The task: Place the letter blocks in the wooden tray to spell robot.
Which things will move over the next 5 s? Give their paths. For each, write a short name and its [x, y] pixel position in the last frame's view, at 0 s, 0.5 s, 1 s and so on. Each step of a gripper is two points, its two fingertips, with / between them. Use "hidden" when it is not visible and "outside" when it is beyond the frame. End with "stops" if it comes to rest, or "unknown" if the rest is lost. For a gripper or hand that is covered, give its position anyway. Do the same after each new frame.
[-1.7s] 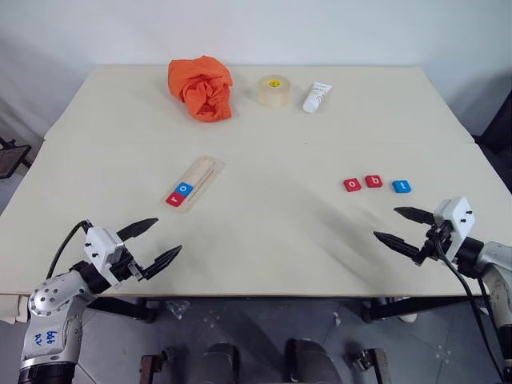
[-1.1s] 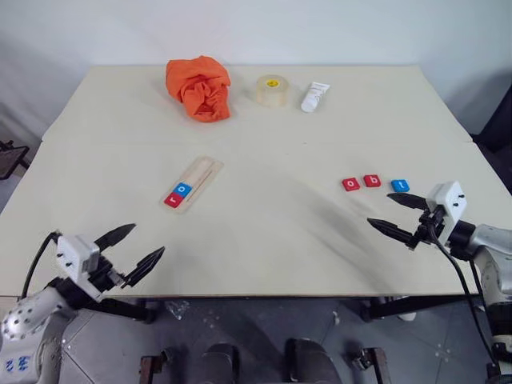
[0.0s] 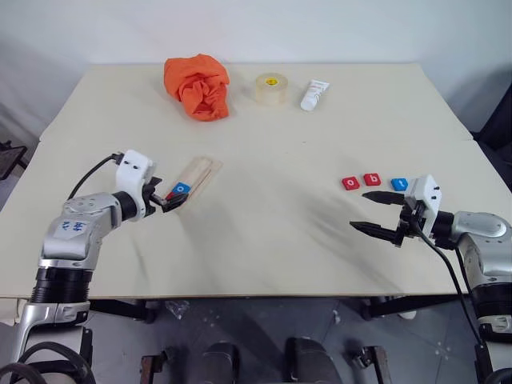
wooden tray: [190, 184] [190, 184] [190, 184] [209, 193] [254, 215] [298, 238] [307, 243] stops
red letter r block: [173, 199] [173, 199] [173, 199] [189, 204] [227, 218] [265, 232] [273, 237] stops
blue letter o block: [182, 190] [182, 190] [182, 190] [199, 197] [240, 215] [281, 233] [289, 238] [289, 240] [290, 240] [288, 239] [286, 239]
left gripper: [162, 180]/[189, 194] [162, 184]/[190, 198] [162, 189]/[191, 202] [180, 195]/[205, 212] [224, 208]/[239, 231] [267, 221]/[274, 251] [270, 211]/[274, 244] [255, 195]/[258, 232] [234, 202]/[236, 241] [231, 203]/[232, 242] [233, 208]/[234, 248]
right gripper: [362, 194]/[349, 222] [362, 193]/[349, 221] [363, 191]/[349, 219] [369, 195]/[355, 224] [384, 206]/[369, 236] [399, 217]/[384, 249] [408, 213]/[388, 242] [415, 204]/[390, 226] [424, 203]/[394, 219] [431, 204]/[397, 219] [417, 186]/[382, 199]

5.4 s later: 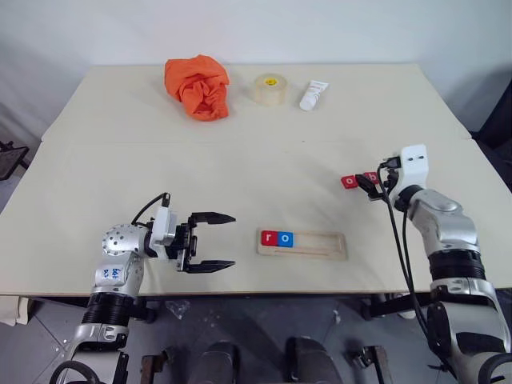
red letter b block: [371, 178] [370, 178] [368, 177] [365, 175] [367, 176] hidden hidden [370, 221] [368, 241] [368, 246] [369, 246]
left gripper: [236, 220]/[236, 262] [234, 216]/[236, 259] [234, 214]/[237, 256] [233, 211]/[237, 254] [232, 209]/[238, 250] [232, 209]/[237, 251] [232, 213]/[235, 256] [232, 217]/[232, 259] [231, 217]/[230, 259] [234, 216]/[234, 258] [238, 217]/[237, 259]
right gripper: [388, 162]/[355, 175] [387, 165]/[355, 170] [385, 169]/[354, 174] [382, 165]/[352, 170] [379, 166]/[350, 174] [378, 167]/[357, 175] [378, 189]/[359, 196] [378, 214]/[358, 219] [382, 238]/[354, 236] [380, 232]/[354, 247] [374, 228]/[363, 258]

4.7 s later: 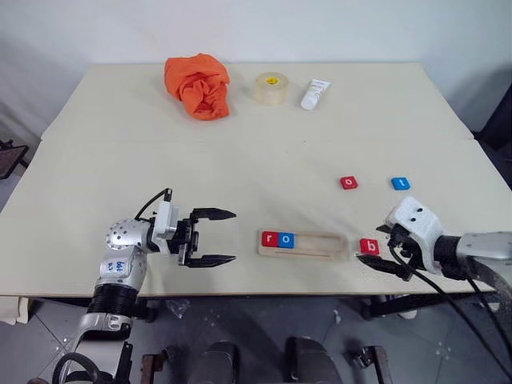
red letter b block: [369, 246] [369, 246] [367, 246] [347, 243] [322, 240] [307, 239] stops
left gripper: [237, 215]/[236, 258] [238, 218]/[238, 260] [238, 221]/[238, 263] [234, 221]/[234, 262] [229, 220]/[230, 261] [227, 218]/[229, 260] [229, 214]/[231, 257] [233, 210]/[235, 252] stops
right gripper: [376, 229]/[356, 256] [373, 228]/[367, 260] [368, 236]/[366, 255] [347, 235]/[346, 252] [323, 231]/[322, 248] [310, 227]/[310, 246] [320, 218]/[317, 245] [359, 193]/[345, 221] [416, 189]/[390, 210] [433, 196]/[405, 214] [408, 180]/[379, 193]

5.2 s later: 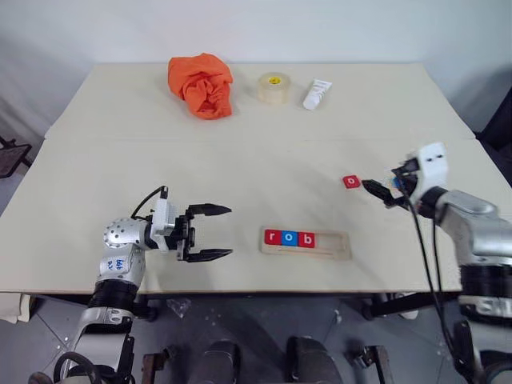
red letter o block: [351, 182] [351, 182] [358, 186] [380, 224] [371, 234] [368, 238] [369, 238] [366, 237] [326, 245] stops
left gripper: [232, 210]/[233, 250] [230, 215]/[232, 256] [229, 218]/[232, 258] [230, 219]/[231, 261] [231, 215]/[231, 256] [233, 214]/[233, 255] [232, 218]/[233, 259] [231, 219]/[233, 261] [232, 222]/[233, 264] [231, 226]/[233, 269] [231, 226]/[233, 269]
right gripper: [391, 170]/[362, 182] [362, 169]/[335, 183] [366, 180]/[346, 186] [386, 215]/[366, 221] [389, 211]/[360, 222] [390, 218]/[366, 241] [377, 228]/[362, 254] [370, 230]/[362, 245] [327, 235]/[325, 254] [326, 232]/[325, 250] [324, 232]/[323, 250]

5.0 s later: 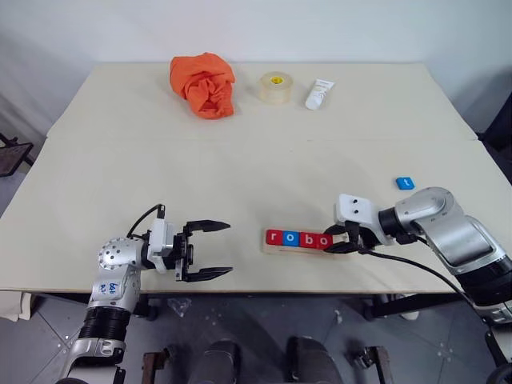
left gripper: [231, 226]/[233, 269] [231, 223]/[234, 266] [233, 219]/[234, 262] [233, 219]/[234, 262] [231, 222]/[234, 263] [231, 221]/[234, 263] [230, 221]/[234, 262] [234, 216]/[234, 257] [234, 215]/[234, 256] [230, 224]/[232, 265] [222, 225]/[226, 267]
right gripper: [324, 232]/[323, 250] [323, 220]/[323, 254] [337, 236]/[335, 248] [330, 234]/[328, 239] [333, 211]/[332, 215] [339, 208]/[337, 213] [350, 204]/[346, 211] [445, 209]/[416, 228] [484, 206]/[446, 217] [437, 178]/[403, 188] [416, 176]/[390, 185]

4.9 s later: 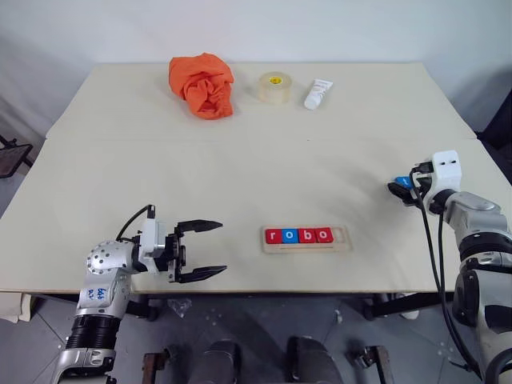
blue letter t block: [404, 182] [409, 184] [402, 206] [388, 230] [379, 243] [380, 243] [381, 243] [366, 238] [348, 230] [341, 232] [338, 235]
left gripper: [223, 225]/[227, 267] [219, 224]/[221, 267] [219, 220]/[220, 261] [223, 214]/[223, 254] [229, 213]/[228, 253] [229, 223]/[228, 263] [228, 226]/[227, 268] [228, 224]/[227, 266] stops
right gripper: [416, 175]/[388, 184] [417, 179]/[398, 187] [410, 199]/[388, 208] [398, 222]/[368, 233] [398, 226]/[372, 249] [388, 223]/[384, 255] [378, 232]/[381, 254] [364, 229]/[367, 247] [349, 222]/[350, 239] [342, 224]/[343, 241] [335, 220]/[340, 249]

